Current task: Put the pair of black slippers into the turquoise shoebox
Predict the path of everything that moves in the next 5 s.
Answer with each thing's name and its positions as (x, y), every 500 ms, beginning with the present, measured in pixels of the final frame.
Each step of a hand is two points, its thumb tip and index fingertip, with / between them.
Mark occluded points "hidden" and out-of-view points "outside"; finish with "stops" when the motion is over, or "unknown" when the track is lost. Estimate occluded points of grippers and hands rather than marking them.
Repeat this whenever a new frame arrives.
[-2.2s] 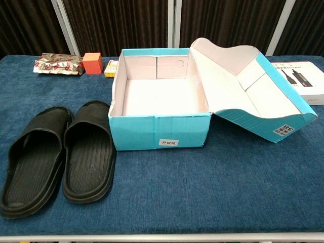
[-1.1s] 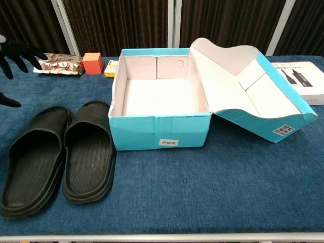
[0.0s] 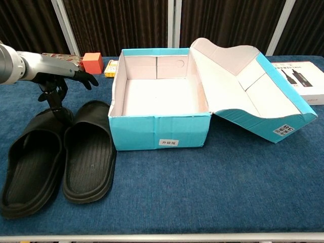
black slipper: (90, 151) (89, 149) (89, 145) (88, 132) (82, 102) (89, 55) (127, 27) (182, 38) (192, 58) (186, 74) (184, 82)
five-fingered robot hand: (70, 124)/(98, 85) (70, 129)/(97, 92) (73, 129)/(93, 97) (76, 120)/(88, 88) (66, 93)/(72, 57) (70, 48)/(70, 22) (104, 21)/(101, 0) (159, 32)/(155, 6) (171, 51)/(164, 24) (166, 69)/(160, 44) (165, 82)/(160, 56)

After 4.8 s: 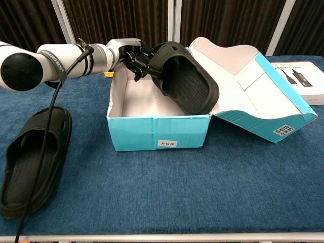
black slipper: (184, 79) (185, 85) (185, 87) stops
black slipper: (34, 162) (34, 162) (34, 162) (34, 162) (34, 162) (34, 162) (34, 162) (34, 162) (37, 164) (33, 166) (23, 110)
five-fingered robot hand: (165, 76)/(159, 52) (166, 90)/(163, 62) (165, 92)/(170, 57) (163, 84)/(174, 44) (130, 79)/(145, 33) (48, 92)/(71, 41) (9, 126)/(43, 79) (21, 147)/(54, 104) (29, 153)/(59, 109) (34, 142)/(50, 112) (25, 87)/(33, 60)

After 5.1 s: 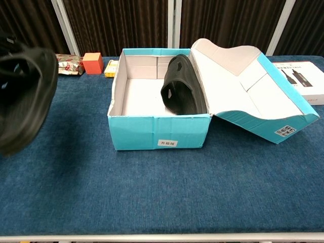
black slipper: (184, 88) (184, 88) (184, 88) (184, 88) (183, 89) (177, 90) (175, 90) (175, 88) (177, 88) stops
black slipper: (21, 98) (74, 42) (132, 46) (144, 65) (145, 77) (145, 83) (144, 87) stops
five-fingered robot hand: (23, 76)/(29, 50) (73, 28)/(68, 6) (128, 33)/(122, 14) (135, 50)/(132, 31) (139, 63)/(135, 43) (138, 76)/(135, 53) (139, 87)/(136, 58) (140, 91)/(140, 51) (139, 82)/(140, 36) (136, 60)/(143, 36) (145, 70)/(152, 59)

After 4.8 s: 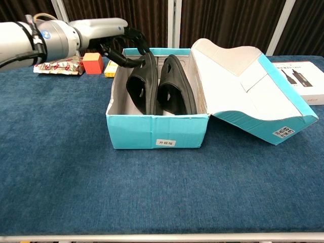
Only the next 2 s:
five-fingered robot hand: (142, 62)/(149, 51) (151, 82)/(156, 70) (146, 63)/(150, 53) (72, 45)/(75, 22) outside

